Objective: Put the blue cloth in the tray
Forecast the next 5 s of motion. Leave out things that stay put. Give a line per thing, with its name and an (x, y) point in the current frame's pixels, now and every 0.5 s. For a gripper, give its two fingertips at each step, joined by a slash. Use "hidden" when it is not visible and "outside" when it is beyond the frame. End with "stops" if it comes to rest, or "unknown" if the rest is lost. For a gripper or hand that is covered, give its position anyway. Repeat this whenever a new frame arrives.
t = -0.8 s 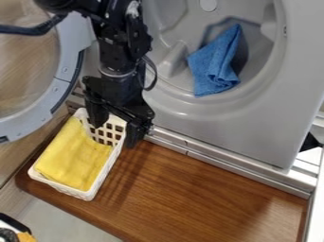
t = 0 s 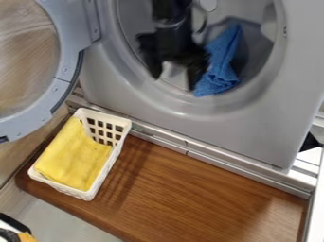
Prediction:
blue cloth: (215, 64) (215, 64) (215, 64) (215, 64) (215, 64) (215, 65) (214, 67) (188, 50) (133, 43) (69, 77) (59, 118)
black robot gripper: (156, 79)/(191, 90) (171, 82)/(206, 92) (181, 83)/(215, 90) (183, 79)/(216, 83) (185, 76)/(218, 76) (189, 81)/(217, 83) (196, 91)/(212, 95) (169, 69)/(177, 72) (105, 56)/(113, 58) (37, 91)/(45, 93) (29, 127)/(37, 130)

